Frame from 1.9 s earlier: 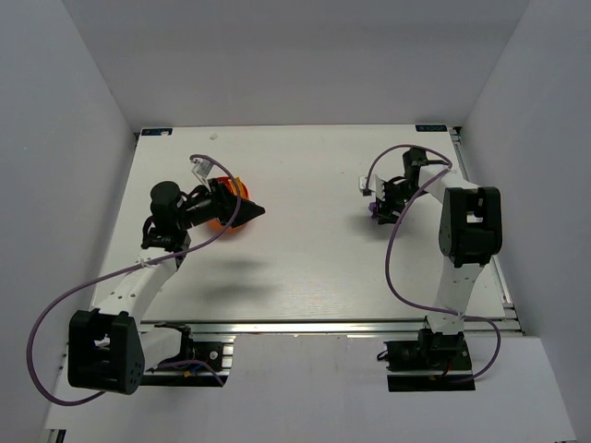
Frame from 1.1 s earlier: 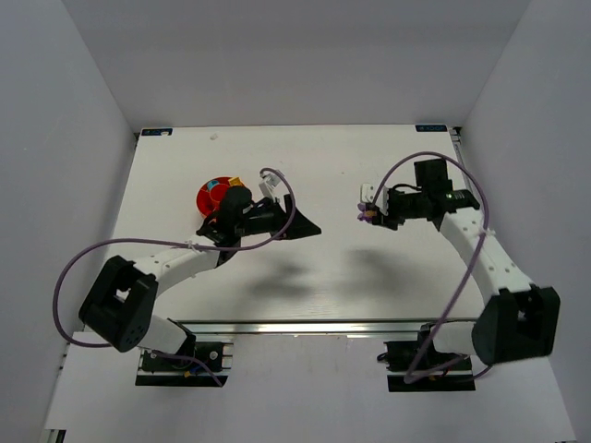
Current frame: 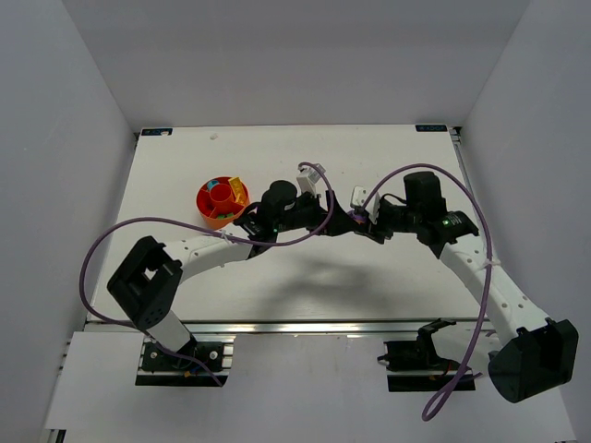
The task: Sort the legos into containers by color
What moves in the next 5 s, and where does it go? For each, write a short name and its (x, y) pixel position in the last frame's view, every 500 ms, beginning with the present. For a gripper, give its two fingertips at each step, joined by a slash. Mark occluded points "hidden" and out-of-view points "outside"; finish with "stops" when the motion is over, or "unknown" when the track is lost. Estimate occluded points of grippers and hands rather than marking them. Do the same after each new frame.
purple lego brick: (356, 218) (356, 218) (356, 221) (336, 234) (324, 242) (324, 243) (323, 243) (328, 234) (339, 222) (345, 218) (348, 217)
small purple lego with orange detail: (355, 216) (354, 217) (352, 220) (331, 237) (319, 248) (318, 247) (316, 246) (310, 248) (294, 222) hidden hidden
robot's left gripper: (342, 222)/(359, 225) (353, 225)/(360, 226) (351, 227)/(358, 229) (321, 226)/(327, 234) (317, 240)/(318, 253) (317, 240)/(318, 252) (315, 240)/(317, 252) (310, 239)/(311, 252) (299, 232)/(303, 244) (233, 172)/(245, 178) (214, 177)/(225, 180)
robot's right gripper: (354, 230)/(357, 214) (353, 232)/(356, 216) (352, 235)/(360, 204) (352, 253)/(352, 220) (333, 254)/(330, 223) (321, 258)/(319, 230) (319, 250)/(318, 238) (323, 244)/(322, 232) (335, 229)/(336, 218) (342, 226)/(346, 216) (344, 225)/(348, 214)

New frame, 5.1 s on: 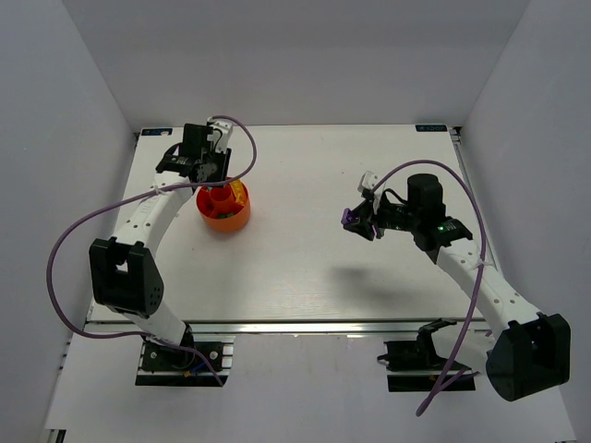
purple lego brick: (348, 217) (349, 218) (346, 225) (343, 232) (330, 227) (330, 220) hidden hidden hidden (291, 187) hidden
robot's left gripper: (212, 177)/(223, 180) (211, 181)/(223, 184) (208, 183)/(226, 188) (264, 184)/(275, 189) (306, 212)/(316, 216) (316, 221)/(328, 223) (324, 215)/(334, 217) (328, 218)/(334, 218) (320, 215)/(326, 216) (252, 170)/(260, 171) (208, 169)/(216, 170)
robot's right gripper: (344, 225)/(348, 214) (345, 225)/(349, 215) (345, 225)/(349, 215) (339, 241)/(341, 229) (326, 234)/(330, 224) (325, 226)/(331, 215) (323, 226)/(328, 215) (325, 225)/(330, 214) (321, 230)/(335, 205) (343, 213)/(343, 212) (349, 209)/(349, 209)

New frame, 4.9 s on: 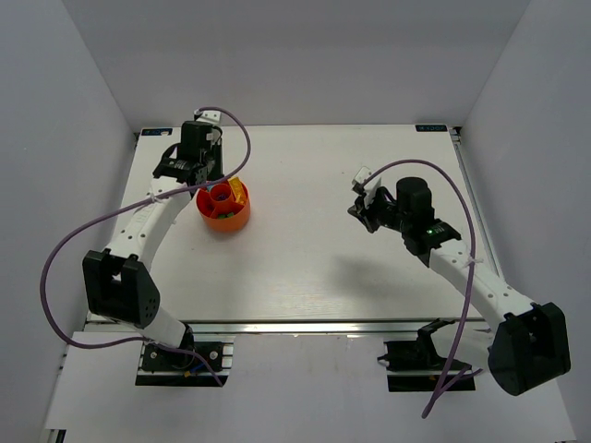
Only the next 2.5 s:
robot's left gripper: (209, 168)/(218, 169) (210, 180)/(217, 181) (205, 182)/(225, 184) (243, 191)/(263, 202) (250, 207)/(268, 220) (243, 209)/(263, 225)
robot's right gripper: (348, 209)/(348, 209) (352, 208)/(352, 208) (355, 207)/(355, 206) (370, 208)/(394, 194) (391, 201)/(418, 192) (384, 210)/(409, 203)

